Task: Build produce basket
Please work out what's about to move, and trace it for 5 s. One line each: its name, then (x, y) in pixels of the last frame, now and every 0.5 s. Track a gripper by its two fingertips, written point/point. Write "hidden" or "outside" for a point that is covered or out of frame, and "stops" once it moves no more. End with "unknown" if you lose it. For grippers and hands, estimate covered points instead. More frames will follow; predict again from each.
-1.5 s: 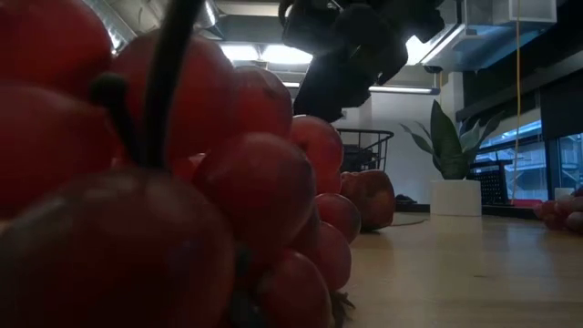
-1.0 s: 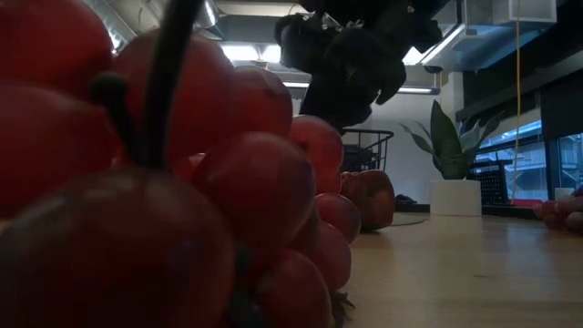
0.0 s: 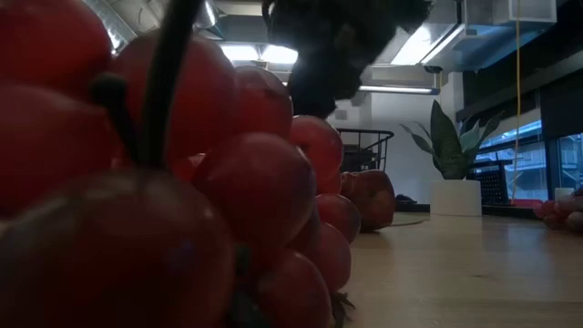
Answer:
robot's left gripper: outside outside outside (100, 26)/(144, 11) (169, 41)/(208, 36) (171, 48)/(210, 45) (165, 50)/(205, 48) (161, 52)/(201, 50) (139, 40)/(181, 33) (38, 10)/outside outside
robot's right gripper: (277, 131)/(277, 132) (244, 11)/(244, 11) (271, 50)/(271, 50) (297, 108)/(297, 108) (303, 156)/(303, 156) (301, 170)/(301, 170) (293, 167)/(295, 168) (295, 141)/(296, 142) (300, 73)/(300, 76) outside outside

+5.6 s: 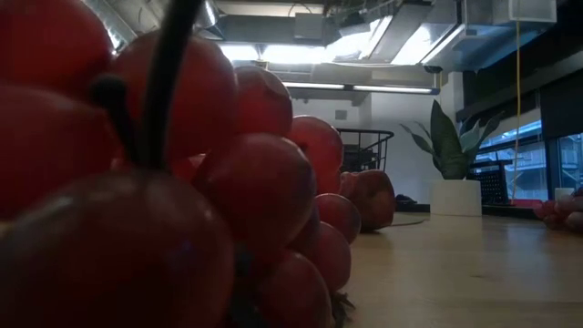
robot's left gripper: outside (102, 79)/(144, 80) (115, 110)/(152, 117) (107, 128)/(140, 138) (108, 146)/(138, 158) (80, 172)/(112, 187) (79, 180)/(112, 195) (88, 178)/(119, 194) (95, 180)/(126, 194) (106, 182)/(137, 194) (102, 181)/(132, 194)
robot's right gripper: outside outside outside outside/(340, 3) outside/(340, 3) outside/(340, 3) outside/(339, 3) outside/(338, 1) outside stops

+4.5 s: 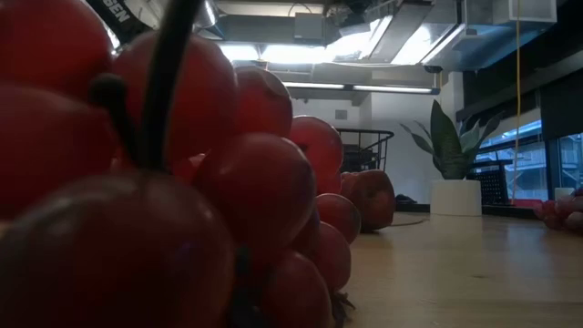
green leafy vegetable: hidden hidden hidden hidden hidden hidden (289, 28) (345, 70) (353, 111) (352, 121) (352, 130)
robot's left gripper: (106, 182)/(137, 194) (102, 181)/(132, 194) (107, 184)/(126, 192) (111, 170)/(112, 171) (122, 136)/(122, 136) (189, 57)/(189, 57) (291, 11)/(291, 11) (341, 71)/(341, 71) (339, 124)/(339, 124) (340, 133)/(342, 132) (336, 135)/(342, 133)
robot's right gripper: outside outside outside outside/(342, 5) (356, 1)/(350, 11) outside outside outside stops

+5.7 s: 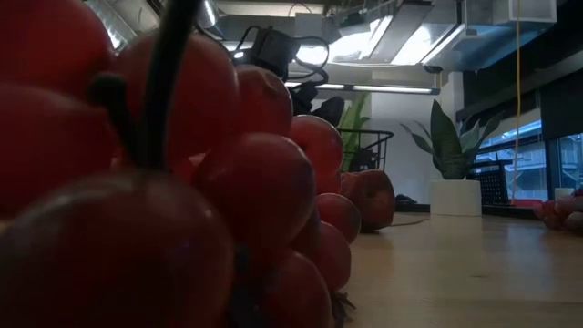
green leafy vegetable: (350, 137) (350, 137) (350, 137) (348, 138) (347, 139) (347, 138) (347, 143) stops

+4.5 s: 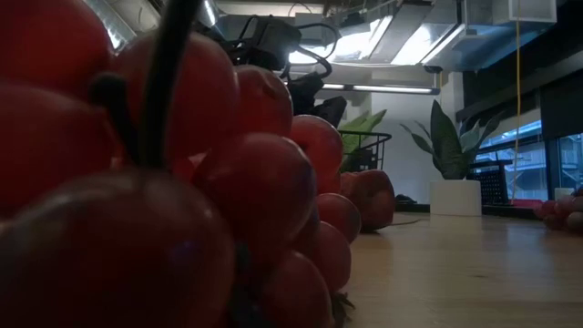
robot's left gripper: (332, 136)/(341, 136) (331, 133)/(342, 132) (331, 122)/(342, 127) (321, 84)/(334, 89) (274, 54)/(284, 50) (211, 53)/(218, 33) (184, 42)/(192, 14) (187, 43)/(195, 18) (188, 49)/(191, 30) stops
robot's right gripper: outside outside outside outside outside outside outside outside/(399, 13) (392, 45)/(402, 57) (391, 59)/(402, 71) (364, 55)/(375, 68)

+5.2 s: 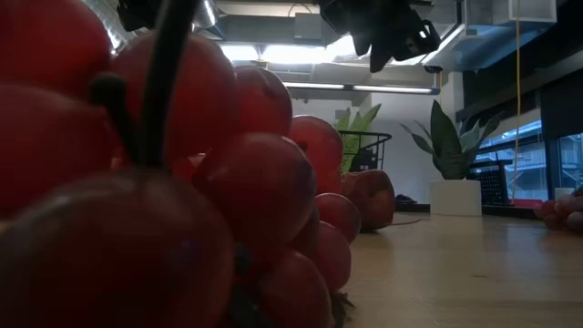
red apple: (364, 200) (364, 200) (364, 200) (364, 200) (364, 199) (364, 198) (374, 165) (398, 82) (340, 78) (312, 104) hidden
robot's left gripper: (191, 47)/(192, 29) (191, 46)/(193, 28) (191, 46)/(192, 28) (191, 46)/(192, 28) (192, 46)/(193, 27) (192, 46)/(193, 27) (192, 46)/(193, 27) (192, 46)/(193, 27) (196, 42)/(198, 22) (212, 38)/(222, 25) (212, 39)/(223, 26)
robot's right gripper: (361, 55)/(372, 68) (339, 83)/(358, 98) (324, 137)/(367, 151) (324, 192)/(369, 196) (328, 197)/(356, 200) (337, 197)/(363, 200) (342, 196)/(364, 199) (392, 83)/(398, 98) (320, 54)/(329, 66) (309, 92)/(316, 98) (303, 145)/(307, 146)

